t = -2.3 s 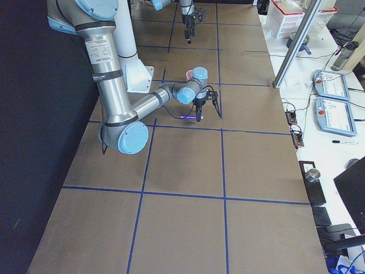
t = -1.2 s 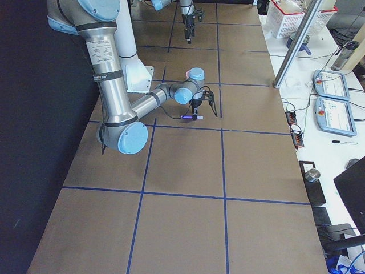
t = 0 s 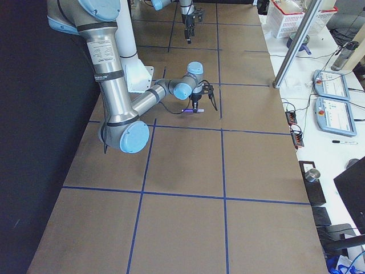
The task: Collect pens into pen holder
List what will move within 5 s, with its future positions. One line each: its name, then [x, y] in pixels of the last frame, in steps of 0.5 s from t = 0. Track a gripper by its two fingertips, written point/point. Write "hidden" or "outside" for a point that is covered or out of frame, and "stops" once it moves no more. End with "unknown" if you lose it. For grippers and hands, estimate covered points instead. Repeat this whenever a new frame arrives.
purple pen: [193, 111] [199, 94] [205, 77] [202, 66] [199, 65] [197, 67] [195, 69] [194, 73] [194, 77] stops
robot's left gripper: [192, 39]/[189, 46] [192, 39]/[188, 46] [192, 39]/[188, 46] [192, 41]/[189, 48] [194, 43]/[191, 50] [194, 43]/[192, 50] [194, 43]/[192, 50] [194, 43]/[192, 50] [194, 43]/[192, 50] [194, 43]/[192, 49] [198, 38]/[196, 44]
robot's right gripper: [195, 110]/[195, 112] [204, 92]/[204, 94] [208, 77]/[207, 79] [205, 65]/[205, 68] [201, 63]/[200, 66] [199, 68]/[199, 70] [197, 68]/[196, 70] [196, 61]/[195, 69] [198, 57]/[196, 68] [198, 65]/[197, 75] [203, 73]/[204, 84]

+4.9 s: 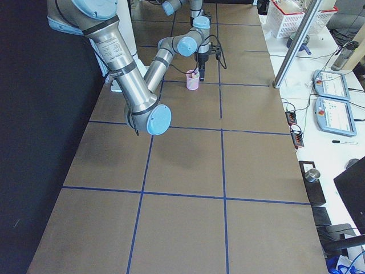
robot's left gripper: [196, 40]/[194, 47] [204, 27]/[202, 33] [209, 7]/[207, 12] outside outside outside outside stops
robot's right gripper: [201, 71]/[201, 81] [206, 85]/[209, 96] [207, 116]/[214, 129] [199, 149]/[208, 166] [186, 173]/[192, 193] [182, 178]/[187, 199] [181, 178]/[185, 199] [179, 179]/[183, 200] [181, 179]/[186, 200] stops

